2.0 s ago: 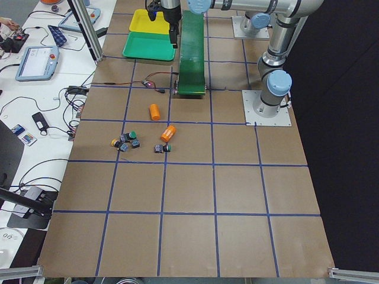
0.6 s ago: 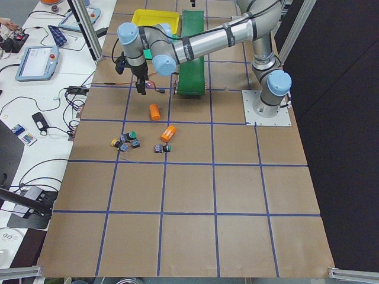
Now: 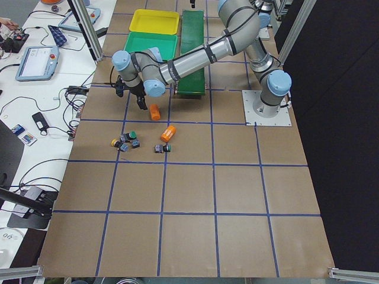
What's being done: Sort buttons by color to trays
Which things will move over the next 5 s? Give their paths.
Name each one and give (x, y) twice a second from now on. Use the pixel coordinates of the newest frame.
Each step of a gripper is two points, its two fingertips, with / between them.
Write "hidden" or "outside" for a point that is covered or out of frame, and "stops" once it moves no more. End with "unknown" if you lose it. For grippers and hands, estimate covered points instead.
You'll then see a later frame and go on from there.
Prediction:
orange cylinder: (155, 112) (155, 112) (155, 112) (155, 112) (155, 113) (157, 111) (163, 99) (168, 86) (180, 76) (189, 69) (190, 70)
robot's left gripper: (146, 109)/(145, 96) (148, 114)/(151, 101) (149, 115)/(157, 103) (148, 117)/(157, 106) (151, 118)/(159, 110) (150, 114)/(156, 108) (151, 109)/(156, 104) (162, 86)/(168, 82) (177, 68)/(184, 65) (184, 69)/(190, 65) (179, 65)/(189, 58)

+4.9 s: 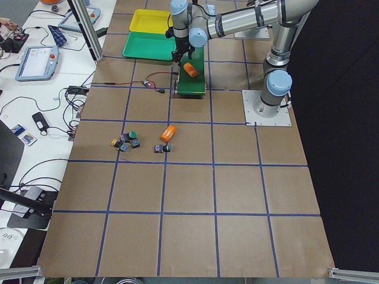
orange cylinder: (190, 70) hidden hidden (191, 63) (192, 61) (192, 59) (192, 57) hidden hidden hidden hidden
orange cylinder with label: (168, 133) (168, 133) (168, 133) (169, 133) (170, 133) (172, 133) (173, 123) (173, 99) (177, 88) (182, 82) (188, 75)
robot's left gripper: (180, 66)/(190, 60) (172, 85)/(181, 74) (163, 118)/(167, 104) (163, 130)/(161, 116) (168, 135)/(164, 122) (170, 143)/(165, 130) (170, 137)/(167, 129) (169, 111)/(166, 105) (174, 86)/(169, 81) (184, 77)/(178, 74) (188, 79)/(181, 75)

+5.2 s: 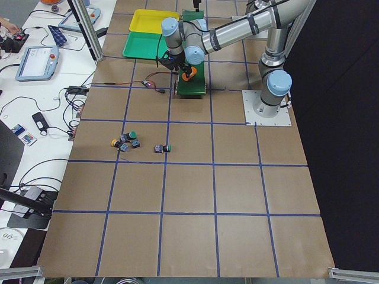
orange cylinder: hidden hidden (192, 44) (192, 43) (192, 41) hidden hidden hidden hidden hidden (193, 30)
orange cylinder with label: (189, 73) (190, 72) (191, 70) (191, 68) (191, 66) hidden hidden hidden hidden hidden (192, 54)
green push button: (162, 149) (162, 149) (162, 149) (162, 149) (163, 147) (169, 120) (175, 93) (181, 81) (184, 81) hidden hidden
robot's left gripper: (187, 78)/(179, 72) (178, 86)/(168, 77) (165, 134)/(159, 120) (159, 155)/(158, 140) (160, 154)/(160, 145) (164, 136)/(164, 130) (170, 94)/(170, 89) (181, 84)/(182, 79) (180, 85)/(179, 78) (159, 96)/(158, 83) (134, 127)/(135, 112)
robot's right gripper: (198, 13)/(200, 4) (198, 13)/(200, 4) (197, 12)/(199, 3) (195, 6)/outside (196, 5)/outside (197, 5)/outside (197, 5)/outside (197, 7)/outside (201, 5)/outside (204, 0)/outside outside

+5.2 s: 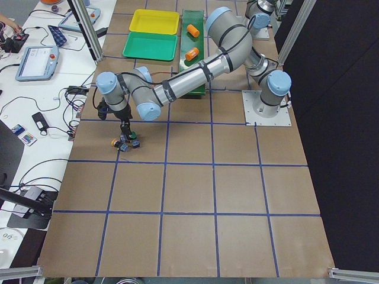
orange cylinder: (193, 30) (193, 29) (193, 27) (193, 26) (193, 25) (193, 23) (193, 22) (193, 20) (193, 19) hidden hidden
orange cylinder with label: (192, 54) (192, 52) (192, 50) (192, 49) (192, 47) hidden hidden hidden (192, 40) hidden hidden
green push button: hidden hidden hidden (186, 70) hidden hidden hidden hidden hidden (187, 59) (187, 57)
green push button: (128, 137) (128, 136) (128, 136) (129, 135) (134, 115) (152, 98) (172, 83) (183, 80) (191, 79) (191, 77) (191, 75)
robot's left gripper: (131, 134)/(131, 119) (130, 139)/(130, 125) (131, 141)/(131, 126) (131, 138)/(132, 131) (137, 120)/(137, 115) (157, 92)/(157, 87) (177, 85)/(177, 80) (186, 78)/(186, 74) (189, 79)/(188, 73) (177, 79)/(177, 67) (151, 106)/(153, 92)
robot's right gripper: outside outside outside outside outside (204, 0)/outside (204, 1)/outside (205, 3)/outside (205, 5)/outside (201, 7)/outside (196, 10)/(198, 3)

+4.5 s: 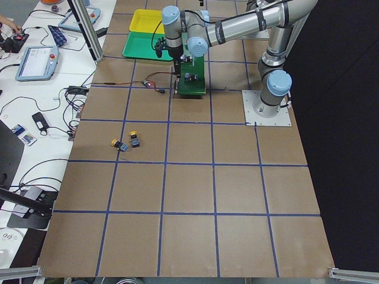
orange cylinder with label: hidden hidden hidden (192, 35) (192, 33) (192, 31) (192, 30) (192, 29) (192, 27) (192, 26) hidden
green push button: (187, 59) (187, 57) (187, 55) (187, 53) (187, 52) (187, 50) (186, 48) (186, 47) (179, 40) (170, 33) hidden
green push button: (191, 77) (191, 75) (191, 73) (191, 71) (191, 70) (191, 68) (191, 65) (191, 64) (191, 63) hidden hidden
yellow push button: (134, 140) (134, 140) (134, 140) (134, 140) (134, 140) (134, 140) (135, 140) (136, 139) (141, 122) (154, 92) (174, 78)
robot's left gripper: (179, 78)/(179, 67) (152, 104)/(154, 90) (133, 133)/(135, 118) (127, 142)/(128, 128) (129, 144)/(129, 130) (130, 145)/(130, 130) (132, 147)/(131, 132) (134, 147)/(134, 133) (139, 133)/(139, 120) (156, 94)/(158, 83) (177, 78)/(179, 68)
robot's right gripper: (202, 7)/outside (196, 10)/(198, 2) (191, 20)/(192, 12) (186, 32)/(187, 25) (188, 42)/(187, 34) (188, 50)/(187, 42) (189, 54)/(188, 46) (189, 54)/(188, 49) (181, 47)/(181, 44) (167, 37)/(167, 34) (160, 38)/(160, 35)

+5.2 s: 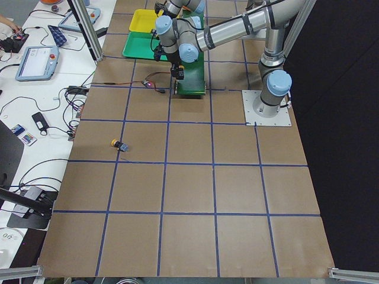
orange cylinder with label: hidden hidden hidden hidden (193, 17) (193, 16) (193, 15) (193, 14) (193, 12) stops
yellow push button: (180, 73) (182, 75) (184, 75) (184, 73) (185, 71) hidden hidden hidden (185, 62) hidden hidden
yellow push button: (120, 145) (120, 145) (120, 145) (120, 145) (120, 145) (121, 137) (125, 121) (129, 105) (155, 76) (171, 67) (179, 69)
robot's left gripper: (179, 79)/(181, 69) (182, 83)/(184, 71) (171, 81)/(172, 69) (137, 116)/(141, 102) (119, 142)/(124, 127) (118, 151)/(124, 136) (122, 146)/(125, 139) (132, 109)/(134, 103) (159, 74)/(159, 68) (177, 76)/(176, 71) (186, 78)/(185, 73)
robot's right gripper: (157, 41)/(157, 38) (156, 43)/(155, 39) (163, 37)/(162, 30) (179, 29)/(179, 22) (185, 40)/(185, 33) (188, 49)/(188, 41) (190, 52)/(190, 45) (191, 49)/(191, 46) (175, 30)/(176, 26) (157, 20)/(159, 16) (156, 23)/(157, 19)

